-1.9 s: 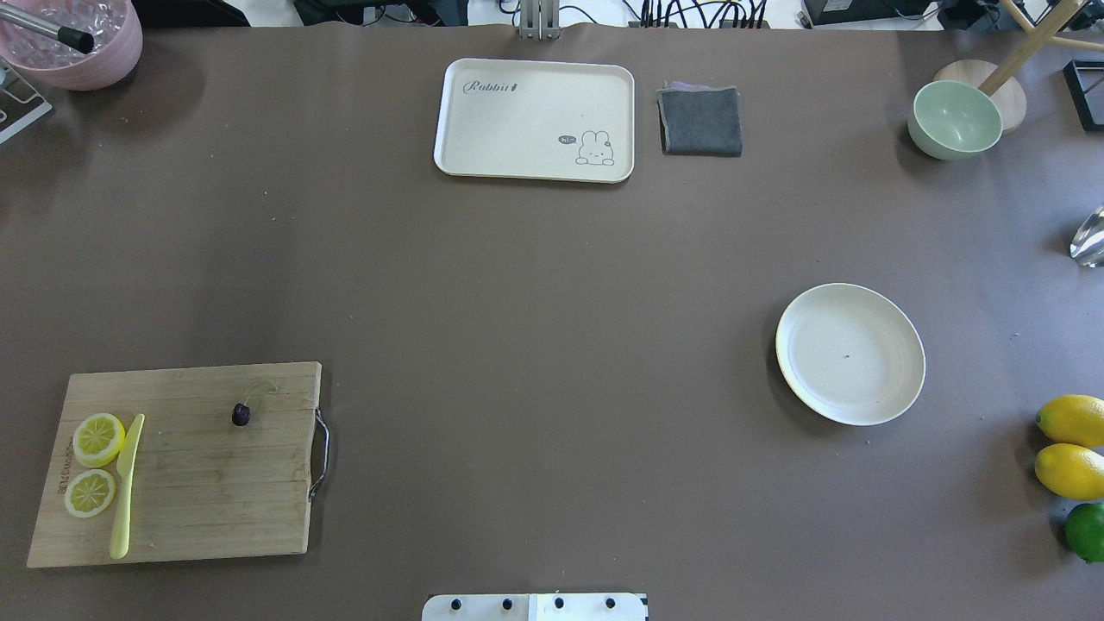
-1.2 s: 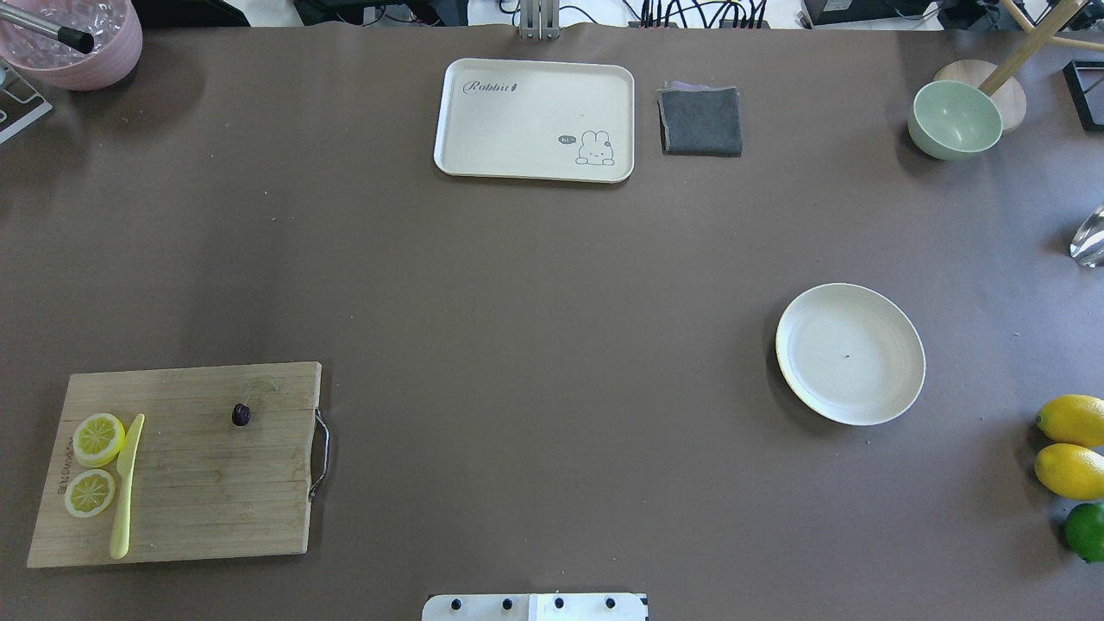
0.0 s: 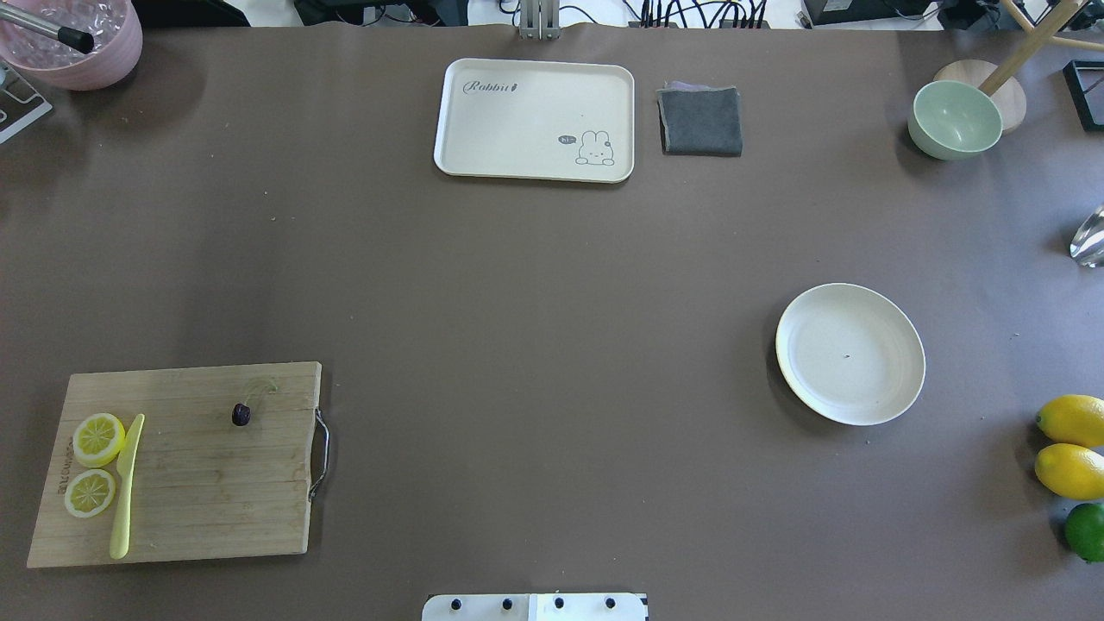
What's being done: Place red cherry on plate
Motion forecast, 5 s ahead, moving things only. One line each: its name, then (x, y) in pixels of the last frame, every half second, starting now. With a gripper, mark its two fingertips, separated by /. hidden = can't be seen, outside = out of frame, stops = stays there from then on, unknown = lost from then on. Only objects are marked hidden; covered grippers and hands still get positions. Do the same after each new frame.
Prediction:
robot's right gripper: outside outside outside outside outside (959, 269)/(1012, 256) (905, 324)/(955, 307) (902, 332)/(952, 315) (890, 326)/(938, 311) (887, 330)/(926, 318) (898, 325)/(905, 323)

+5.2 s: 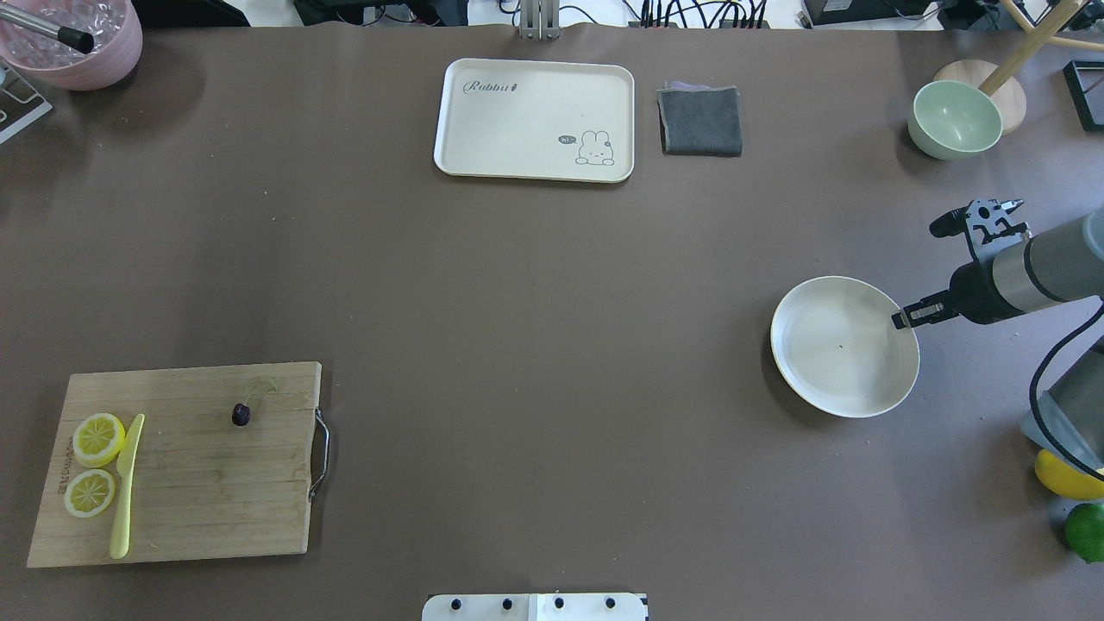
round white plate: (845, 347) (822, 329) (693, 286) (616, 299) (553, 325) (512, 342) stops
robot's left gripper: outside outside outside outside outside outside outside outside outside (3, 258)/(63, 255) (110, 323)/(178, 328)
robot's right gripper: (899, 323)/(902, 322) (882, 305)/(884, 304) (765, 264)/(767, 264) (632, 305)/(635, 305) (593, 331)/(596, 331) (576, 319)/(604, 323) (597, 253)/(656, 267) (717, 156)/(779, 172) (886, 114)/(948, 125) (1001, 137)/(1063, 143) (1025, 143)/(1088, 150)

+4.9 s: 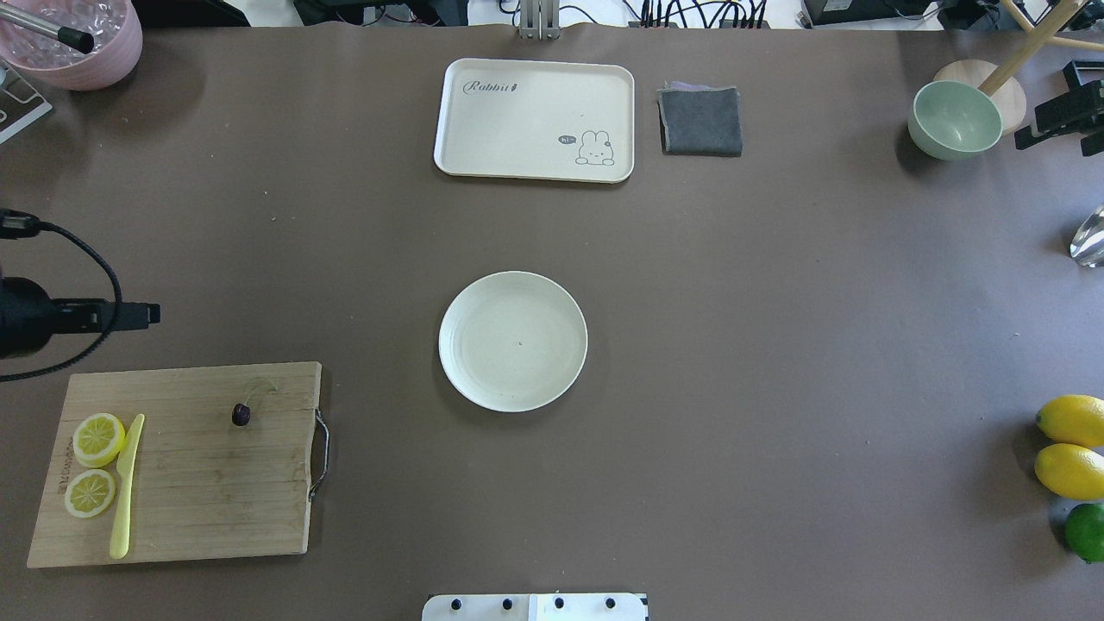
dark red cherry: (242, 414) (242, 414) (242, 414) (242, 414) (242, 414) (242, 414) (240, 413) (234, 401) (252, 340) (335, 294) (396, 303)
robot's left gripper: (94, 311)/(161, 315) (221, 386)/(286, 393) (229, 399)/(293, 407) (213, 405)/(277, 414) (221, 409)/(275, 417) (228, 407)/(267, 414) (235, 408)/(265, 413) (242, 402)/(248, 403) (241, 338)/(246, 338) (359, 291)/(365, 291) (474, 308)/(480, 309)
robot's right gripper: (1024, 144)/(1086, 150) (1035, 142)/(1099, 148) (1042, 147)/outside (1043, 149)/outside (1044, 152)/outside (1046, 154)/outside (1053, 164)/outside (1055, 170)/outside stops

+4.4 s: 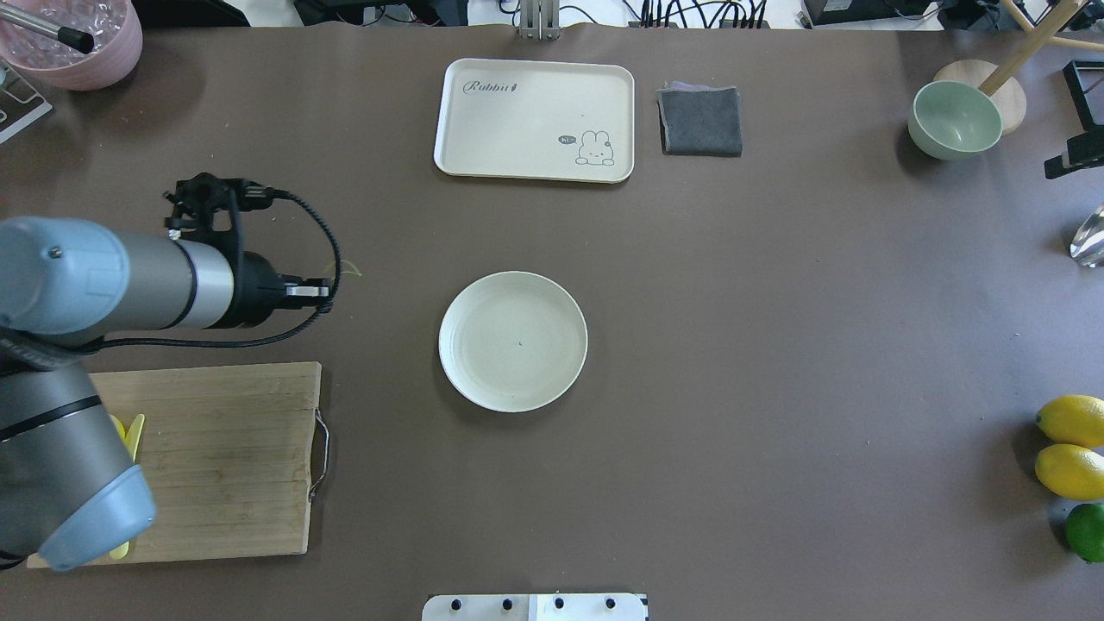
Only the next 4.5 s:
dark red cherry: (321, 291) (382, 301) (443, 310) (505, 319) stops
robot's left gripper: (325, 297)/(331, 298) (454, 305)/(459, 305) (499, 311)/(504, 311) (481, 307)/(524, 307) (372, 224)/(437, 225) (192, 151)/(263, 158) (58, 159)/(132, 162) outside outside outside
robot's right gripper: (1054, 173)/outside (1057, 175)/outside (1057, 173)/outside (1056, 174)/outside (1102, 184)/outside outside outside outside stops

